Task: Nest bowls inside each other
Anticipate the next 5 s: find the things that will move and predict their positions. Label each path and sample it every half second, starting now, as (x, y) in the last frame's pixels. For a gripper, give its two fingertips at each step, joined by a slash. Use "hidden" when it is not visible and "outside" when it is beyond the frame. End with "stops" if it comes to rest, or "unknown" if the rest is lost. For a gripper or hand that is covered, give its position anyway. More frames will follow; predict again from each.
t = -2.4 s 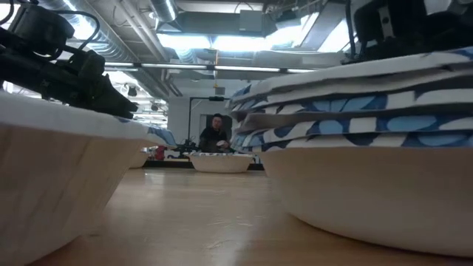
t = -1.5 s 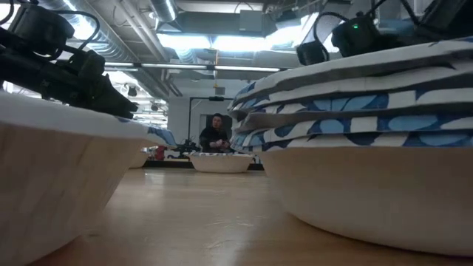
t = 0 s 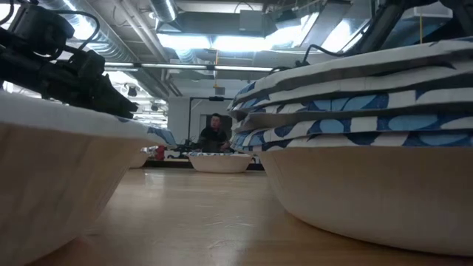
blue-patterned paper bowl: (219, 162) (217, 162) (216, 162) (210, 162) (206, 161) (203, 152) (201, 129) (199, 106) (227, 76) (300, 39) (340, 53)
robot's right gripper: (256, 149)/(263, 159) (252, 143)/(260, 151) (254, 149)/(262, 157) (244, 152)/(252, 161) (237, 142)/(244, 151) (224, 157)/(231, 165) (227, 158)/(228, 158) (215, 125)/(215, 125) (257, 86)/(257, 86) (321, 39)/(321, 39) (356, 72)/(356, 73)

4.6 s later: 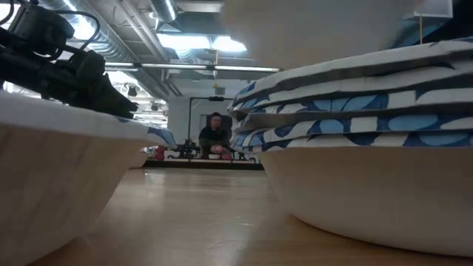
stack of blue-patterned paper bowls: (373, 147) (373, 147) (361, 148) stops
blue-patterned paper bowl: (314, 31) (346, 59) (353, 102) stops
robot's left gripper: (134, 116)/(137, 110) (134, 116)/(136, 109) (134, 116)/(136, 109) (134, 116)/(136, 109) (134, 108)/(139, 101) (137, 107)/(141, 99) (132, 107)/(143, 92) (139, 100)/(145, 84) (124, 113)/(138, 102) (112, 107)/(127, 104) (107, 125)/(124, 121)
robot's right gripper: (335, 48)/(335, 48) (366, 92)/(366, 92) (363, 112)/(366, 118) (339, 106)/(347, 132) (284, 28)/(291, 46) (297, 37)/(305, 51) (354, 40)/(359, 49) (373, 4)/(369, 18) (372, 8)/(370, 22) (370, 16)/(371, 28) (369, 19)/(371, 30)

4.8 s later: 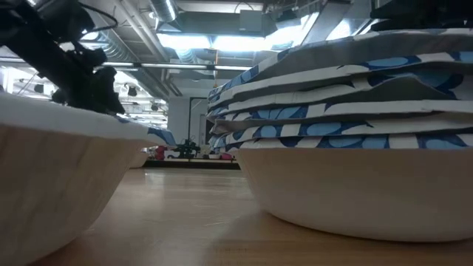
blue-patterned paper bowl: (123, 158) (123, 158) (123, 158) (123, 158) (126, 158) (130, 158) (131, 158) (135, 157) (143, 157) (167, 149) (198, 70)
robot's left gripper: (109, 116)/(124, 114) (104, 127)/(125, 119) (74, 141)/(102, 133) (77, 142)/(104, 132) (81, 151)/(108, 143) (86, 156)/(113, 148) (91, 160)/(112, 153) (100, 157)/(114, 153) (106, 157)/(113, 155) (141, 145)/(141, 145) (177, 98)/(177, 98)

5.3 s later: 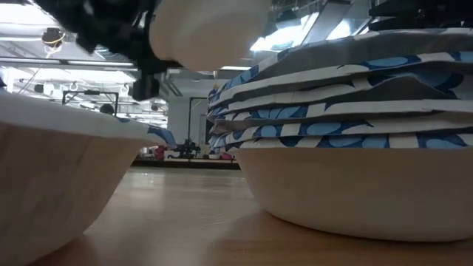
stack of blue-patterned paper bowls: (358, 148) (358, 148) (358, 148) (351, 142) (334, 143) (313, 151) (308, 151) stops
blue-patterned paper bowl: (353, 103) (353, 103) (353, 103) (349, 98) (333, 104) (313, 120) (308, 123) stops
blue-patterned paper bowl: (210, 29) (258, 21) (317, 36) (342, 65) (330, 88) (312, 109) (308, 114) stops
robot's left gripper: (192, 66)/(192, 66) (223, 46)/(223, 46) (273, 58)/(273, 58) (273, 122)/(277, 117) (271, 127)/(283, 107) (271, 121)/(282, 102) (270, 119)/(283, 95) (243, 104)/(252, 90) (111, 98)/(105, 90) (91, 91)/(84, 79) (53, 115)/(22, 109)

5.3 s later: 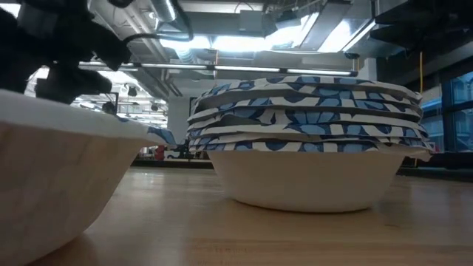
blue-patterned paper bowl: hidden hidden hidden hidden (135, 118) (222, 71) (280, 51) (292, 72) (303, 94) (308, 103) (308, 103)
robot's left gripper: (43, 133)/(7, 127) (24, 156)/outside (8, 155)/(2, 155) (52, 148)/(52, 148) (144, 97)/(144, 97) (209, 69)/(209, 69) (247, 83)/(247, 83) (250, 93)/(254, 87) (249, 104)/(261, 84) (202, 86)/(206, 69) (146, 81)/(143, 59)
robot's right gripper: (374, 23)/(369, 36) (374, 23)/(369, 36) (374, 24)/(369, 37) (374, 25)/(370, 38) (375, 27)/(370, 40) (375, 28)/(370, 40) (375, 28)/(370, 40) (376, 34)/(371, 46) stops

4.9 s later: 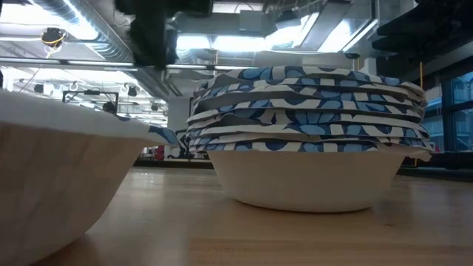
stack of blue-patterned paper bowls: (307, 151) (307, 151) (307, 151) (307, 151) (307, 151) (307, 151) (307, 151) (307, 151) (315, 152) (322, 153) (328, 154)
blue-patterned paper bowl: (307, 121) (307, 121) (307, 121) (307, 121) (307, 121) (307, 121) (307, 121) (307, 121) (314, 125) (321, 128) (327, 131)
blue-patterned paper bowl: (307, 114) (307, 114) (307, 114) (307, 114) (307, 114) (307, 114) (307, 114) (307, 114) (314, 117) (321, 121) (327, 124)
blue-patterned paper bowl: (308, 103) (308, 103) (308, 103) (308, 103) (308, 103) (308, 103) (308, 103) (308, 103) (315, 107) (322, 112) (327, 115)
blue-patterned paper bowl: (50, 171) (50, 171) (50, 171) (50, 171) (50, 171) (50, 171) (50, 171) (62, 170) (81, 173) (100, 177) (115, 180)
robot's left gripper: (159, 69)/(157, 45) (106, 117)/(100, 97) (124, 96)/(126, 76) (118, 65)/(119, 37) (44, 107)/(45, 78) (9, 127)/(6, 94) outside (29, 145)/(27, 109) (10, 161)/(9, 137) outside (83, 124)/(83, 123)

